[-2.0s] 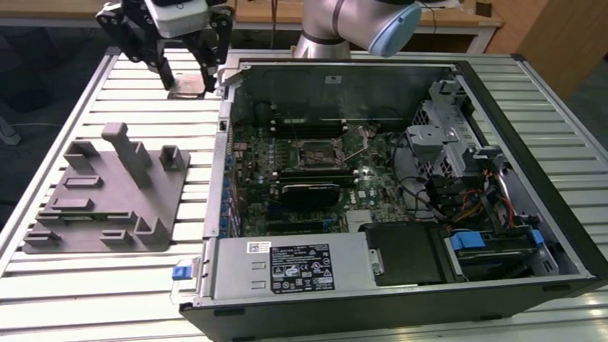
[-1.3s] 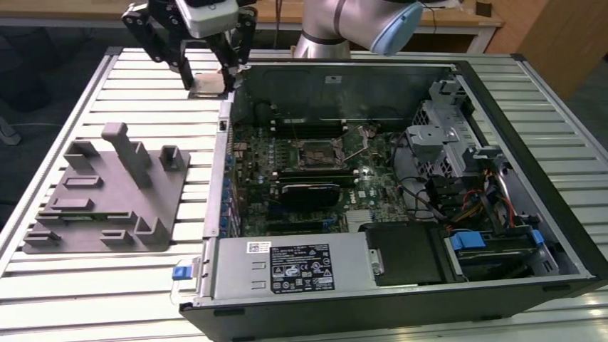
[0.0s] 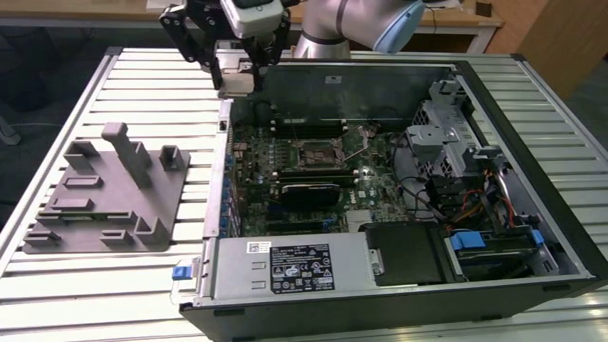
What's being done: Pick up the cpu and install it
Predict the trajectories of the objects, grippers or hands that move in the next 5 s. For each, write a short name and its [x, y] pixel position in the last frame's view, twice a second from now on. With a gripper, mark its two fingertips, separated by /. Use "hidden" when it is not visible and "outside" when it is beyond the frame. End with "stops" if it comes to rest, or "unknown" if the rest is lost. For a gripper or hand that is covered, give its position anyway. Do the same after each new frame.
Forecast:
silver CPU chip: [237, 85] [250, 85] [261, 86] [270, 87] [275, 91] [280, 95] [285, 100] [291, 104] [295, 110] [300, 115] [304, 119]
gripper: [257, 87]/[223, 86] [268, 87]/[235, 86] [279, 88]/[246, 87] [286, 90]/[253, 88] [291, 93]/[259, 92] [297, 98]/[265, 97] [302, 103]/[270, 101] [307, 107]/[276, 106] [311, 112]/[281, 111] [315, 116]/[285, 115] [318, 121]/[289, 120]

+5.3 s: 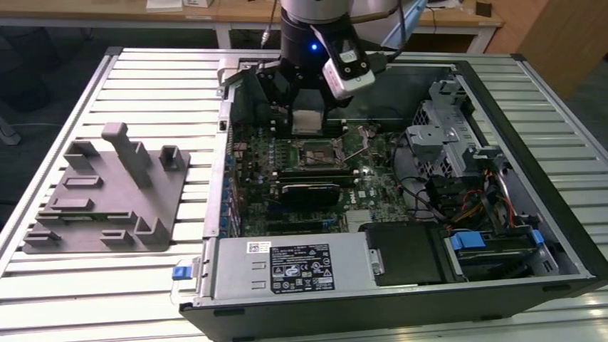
silver CPU chip: [307, 122] [311, 124] [316, 127] [321, 129] [322, 131] [323, 133] [324, 135] stops
gripper: [320, 123]/[292, 122] [325, 126]/[296, 125] [330, 129]/[302, 128] [335, 131]/[307, 130] [338, 133]/[311, 132] [338, 135]/[312, 134] [338, 137]/[312, 136] [337, 139]/[312, 139] stops

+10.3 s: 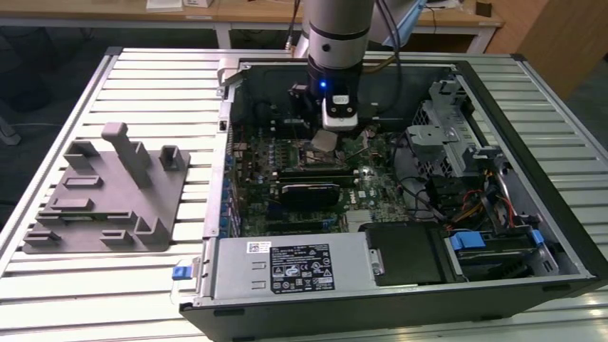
gripper: [337, 147]/[315, 138] [337, 148]/[315, 137] [337, 149]/[316, 137] [336, 150]/[317, 137] [336, 151]/[318, 137] [335, 152]/[319, 137] [334, 153]/[320, 137] [334, 154]/[322, 137] stops

